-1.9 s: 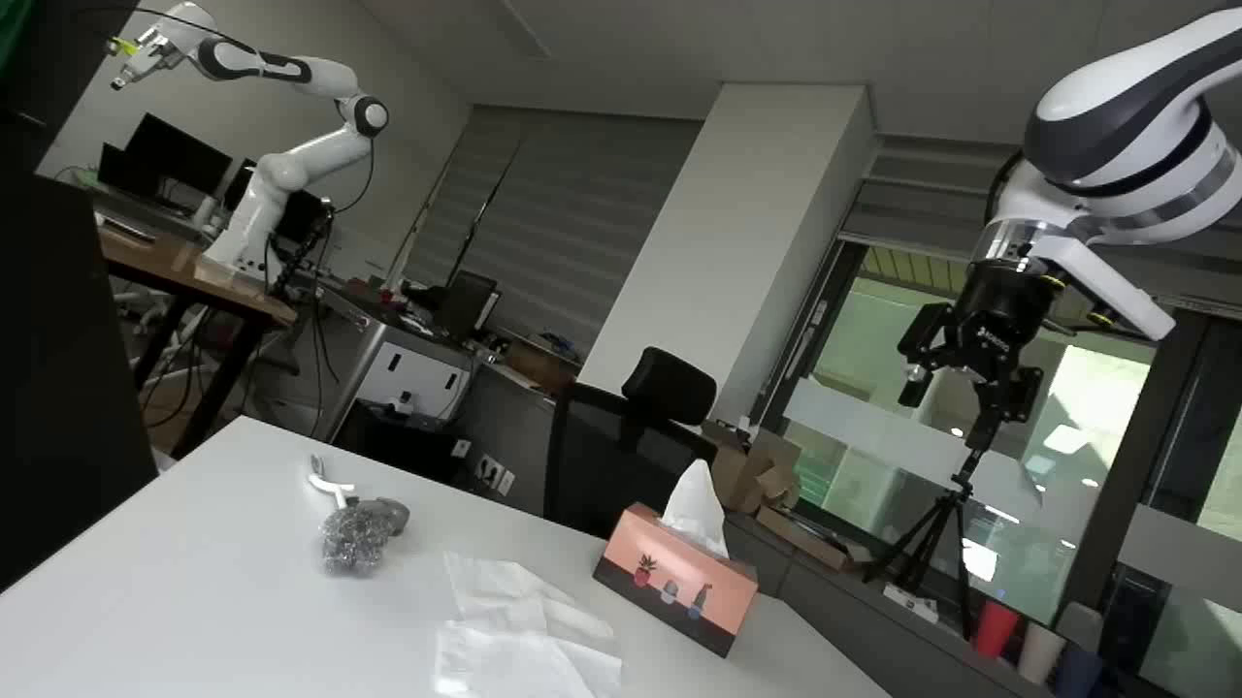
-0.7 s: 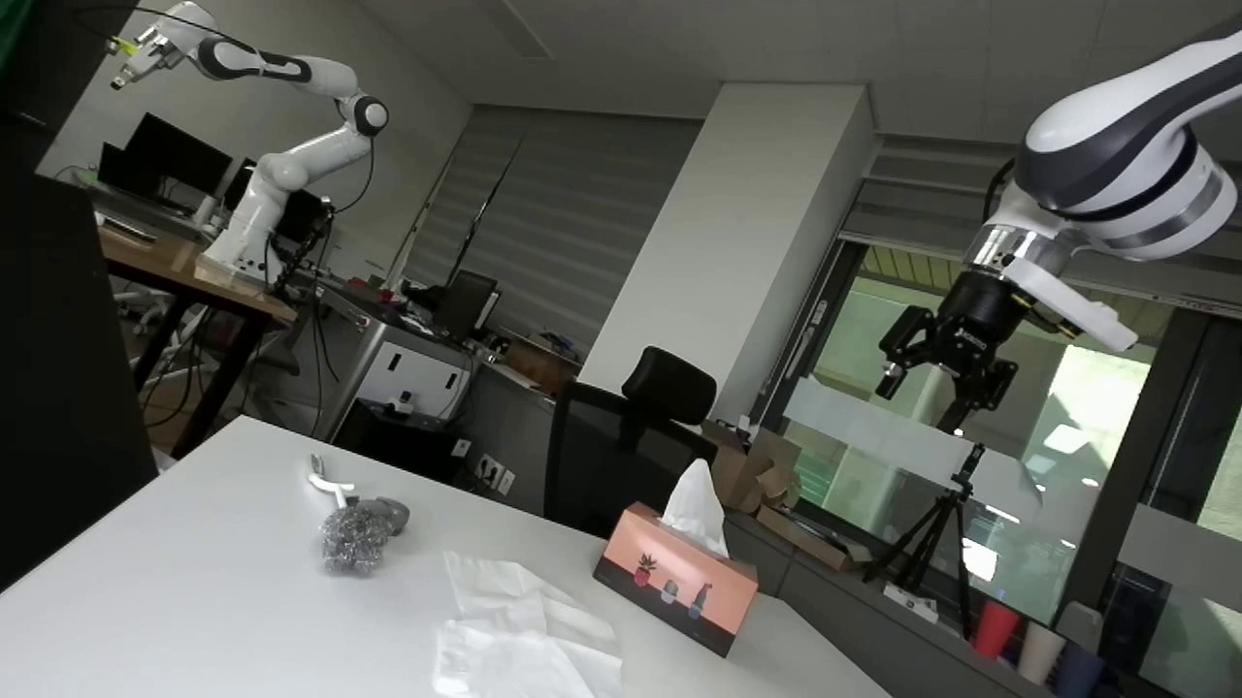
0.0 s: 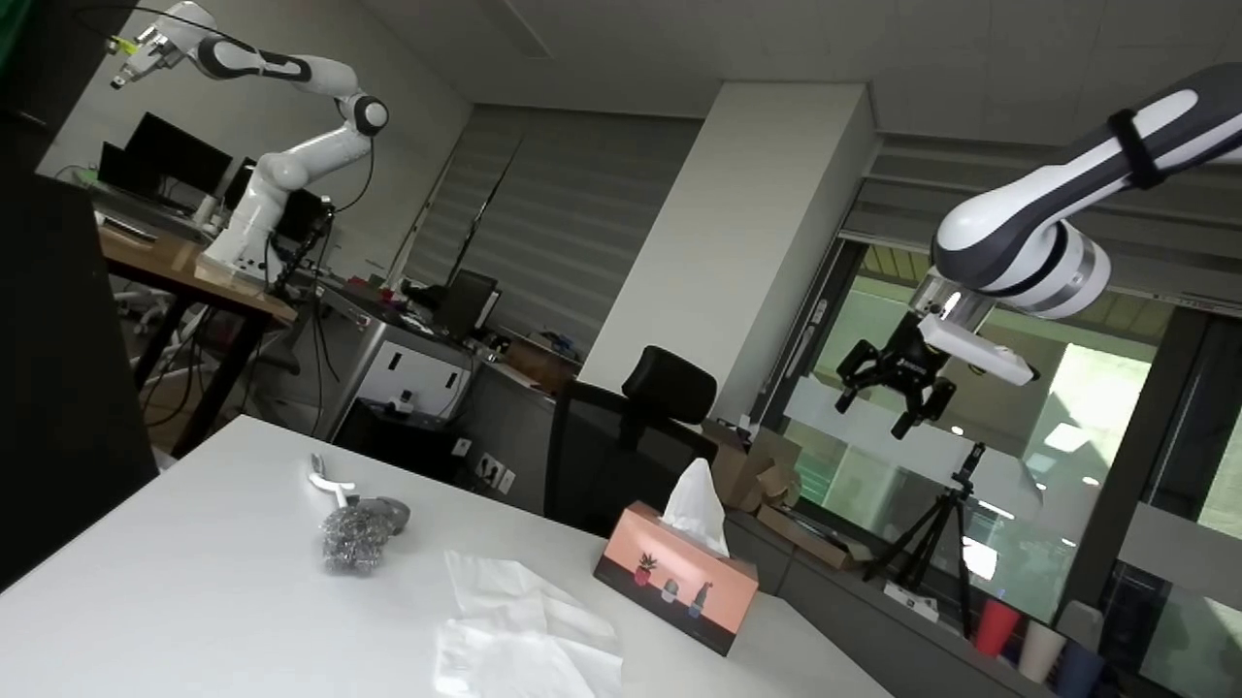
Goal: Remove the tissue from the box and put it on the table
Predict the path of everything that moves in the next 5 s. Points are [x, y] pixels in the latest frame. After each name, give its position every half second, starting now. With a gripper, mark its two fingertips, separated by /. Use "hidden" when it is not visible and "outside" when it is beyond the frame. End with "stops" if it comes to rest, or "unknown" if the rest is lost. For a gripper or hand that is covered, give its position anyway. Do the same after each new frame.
white tissue: [695, 510] [695, 510] [695, 510] [695, 510] [695, 510] [695, 510] [695, 510] [693, 513] [693, 512] [693, 503] [695, 484]
gripper: [893, 435]/[842, 413] [888, 438]/[837, 416] [888, 438]/[837, 416] [860, 438]/[813, 419] [800, 473]/[756, 457] [764, 491]/[719, 477] [734, 503]/[691, 491] [707, 502]/[688, 498] [703, 496]/[703, 496] [709, 471]/[709, 471] [717, 423]/[717, 423]

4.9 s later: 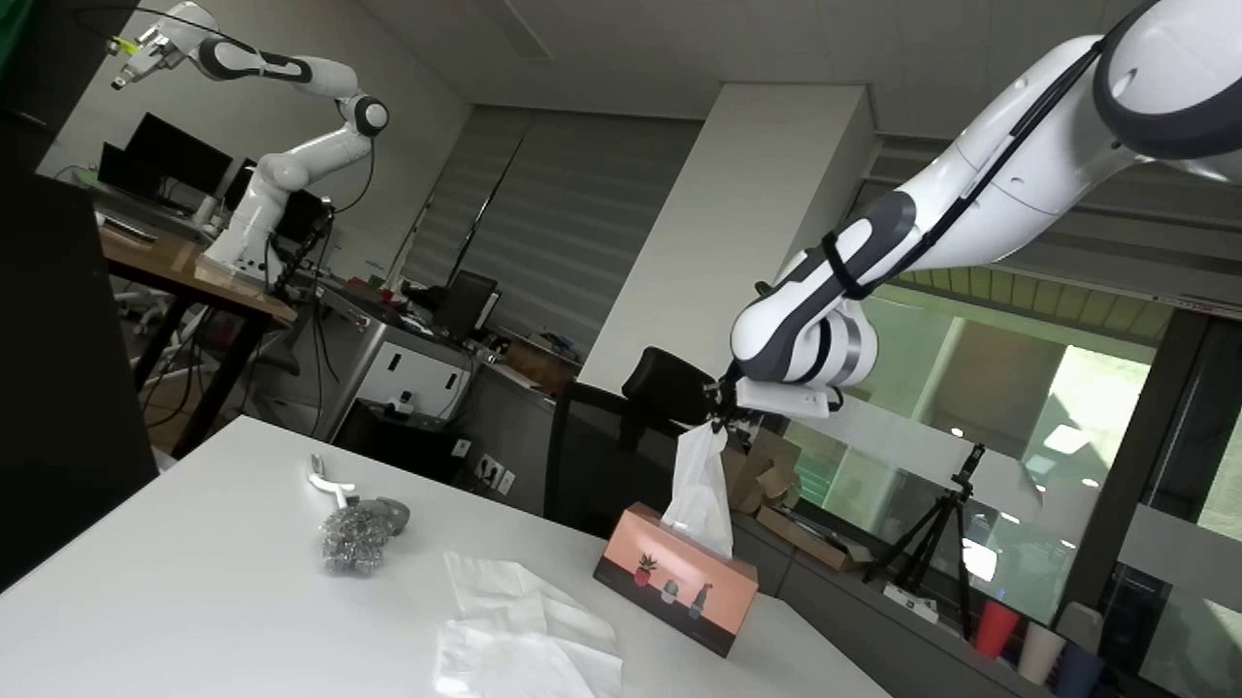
white tissue: [697, 489] [686, 454] [667, 451] [652, 453] [704, 498] [741, 533] [705, 537] [670, 541] [651, 544] [655, 548] [648, 559]
gripper: [716, 428]/[716, 428] [716, 384]/[715, 384] [685, 353]/[685, 353] [696, 375]/[696, 375] [751, 429]/[751, 429] [761, 444]/[761, 443] [700, 437]/[700, 437] [691, 441]/[691, 440] [695, 441]/[695, 440] [695, 441]/[695, 440] [672, 453]/[672, 452]

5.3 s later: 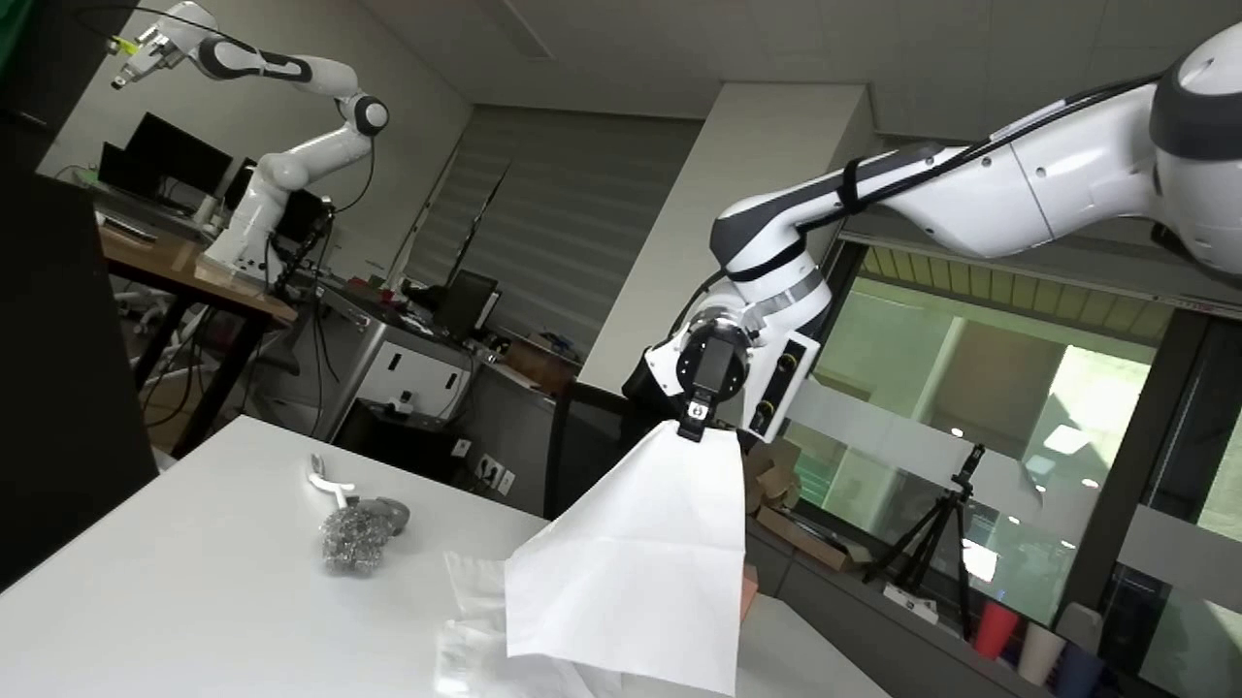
white tissue: [642, 570] [630, 608] [566, 650] [551, 650] [578, 637] [567, 628] [575, 618] [578, 623] [581, 639] [584, 656] [574, 651]
gripper: [686, 446]/[686, 445] [675, 495]/[675, 494] [584, 591]/[584, 591] [554, 591]/[554, 591] [574, 579]/[574, 579] [599, 561]/[597, 561] [603, 550]/[591, 553] [634, 538]/[616, 550] [661, 502]/[640, 527] [650, 500]/[624, 516] [640, 485]/[616, 489]

